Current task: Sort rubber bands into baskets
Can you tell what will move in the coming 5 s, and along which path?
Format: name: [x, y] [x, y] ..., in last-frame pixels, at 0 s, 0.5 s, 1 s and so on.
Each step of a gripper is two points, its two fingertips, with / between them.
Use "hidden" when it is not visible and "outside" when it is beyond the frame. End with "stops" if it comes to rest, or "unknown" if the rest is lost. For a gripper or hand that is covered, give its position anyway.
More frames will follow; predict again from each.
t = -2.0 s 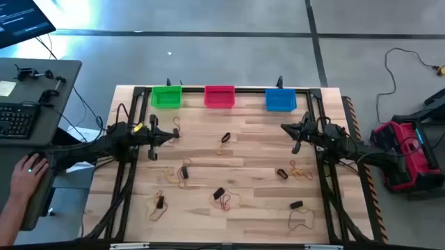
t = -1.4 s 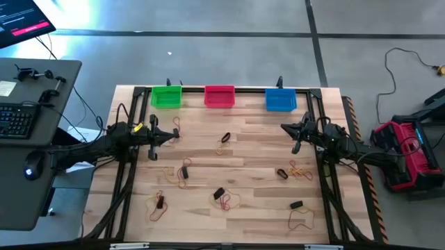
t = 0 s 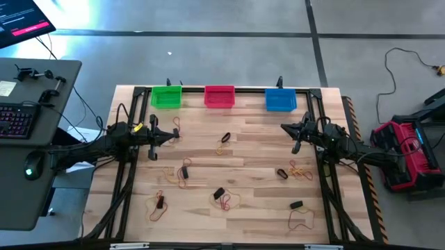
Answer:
robot's left gripper: [175, 135]/[175, 135] [175, 135]/[175, 135] [175, 134]/[175, 134] [173, 134]/[173, 134] [176, 139]/[176, 139] [179, 140]/[179, 140] [180, 131]/[180, 131] [177, 135]/[177, 135] [178, 154]/[178, 154] [172, 175]/[172, 175] [158, 198]/[158, 198]

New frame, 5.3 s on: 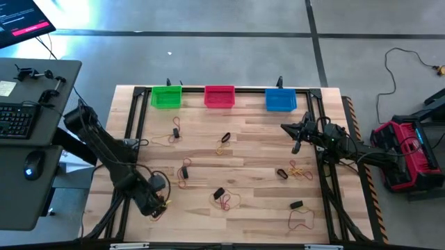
red rubber band: [159, 209] [159, 209] [159, 209] [159, 209] [159, 208] [163, 205] [173, 196] [187, 180] [197, 156] [196, 128] [183, 104]
robot's left gripper: [155, 202]/[156, 202] [157, 199]/[160, 202] [156, 200]/[159, 202] [157, 200]/[158, 201] [156, 202]/[156, 202] [165, 200]/[165, 200] [174, 194]/[174, 194] [188, 180]/[188, 180] [197, 153]/[197, 153] [196, 124]/[196, 124] [179, 97]/[179, 97]

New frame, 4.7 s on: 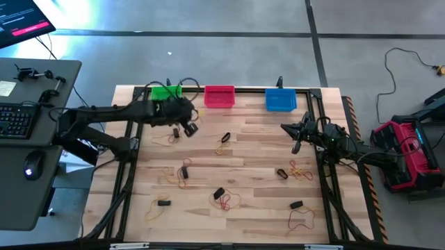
red rubber band: [194, 117] [179, 99] hidden hidden [167, 97] stops
robot's left gripper: [190, 113]/[190, 113] [172, 90]/[172, 90] [166, 84]/[166, 84] [165, 91]/[165, 91] [165, 96]/[165, 96] [165, 99]/[165, 99] [166, 98]/[168, 99] [169, 93]/[172, 95] [178, 89]/[178, 90] [193, 110]/[193, 110] [200, 135]/[200, 136]

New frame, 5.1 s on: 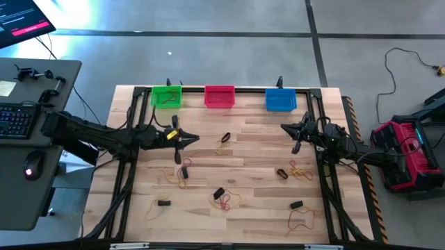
robot's left gripper: [200, 137]/[200, 138] [201, 144]/[201, 145] [204, 147]/[204, 148] [199, 147]/[199, 147] [199, 147]/[199, 147] [199, 147]/[199, 147] [199, 147]/[199, 147] [199, 148]/[199, 148] [197, 162]/[197, 162] [202, 168]/[202, 168] [209, 172]/[209, 172]
robot's right gripper: [281, 125]/[281, 125] [281, 125]/[281, 125] [283, 128]/[283, 128] [275, 138]/[275, 138] [274, 159]/[273, 156] [283, 183]/[283, 176] [298, 202]/[298, 194] [298, 208]/[298, 200] stops

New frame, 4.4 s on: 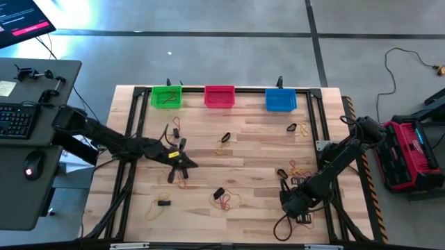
robot's left gripper: [199, 167]/[199, 167] [208, 171]/[208, 171] [210, 173]/[210, 173] [210, 172]/[210, 172] [210, 172]/[210, 172] [210, 172]/[210, 172] [210, 172]/[210, 172] [210, 172]/[210, 172] [210, 172]/[210, 172] [211, 169]/[211, 169] [211, 166]/[211, 166]
robot's right gripper: [297, 209]/[296, 202] [296, 208]/[295, 201] [297, 207]/[297, 204] [298, 205]/[298, 205] [298, 203]/[298, 200] [299, 207]/[297, 198] [296, 201]/[296, 199] [297, 201]/[297, 199] [297, 200]/[297, 198] [283, 197]/[283, 197] [249, 179]/[249, 179]

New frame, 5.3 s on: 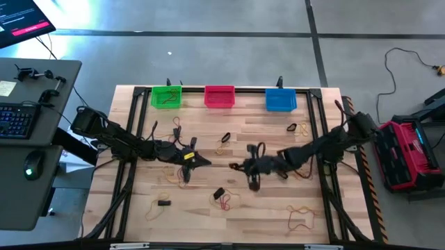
wide black rubber band: [234, 166] [228, 133] [224, 105] [221, 94] hidden hidden hidden hidden hidden [225, 97] [225, 97]
robot's left gripper: [212, 162]/[212, 162] [213, 148]/[213, 148] [213, 143]/[213, 143] stops
robot's right gripper: [234, 167]/[234, 167] [226, 137]/[226, 137] [222, 106]/[222, 106] [220, 96]/[220, 96] [223, 98]/[223, 98] [225, 98]/[225, 98] [224, 100]/[224, 100] [219, 96]/[222, 93] [212, 90]/[212, 90] [204, 92]/[204, 92] [200, 94]/[200, 94]

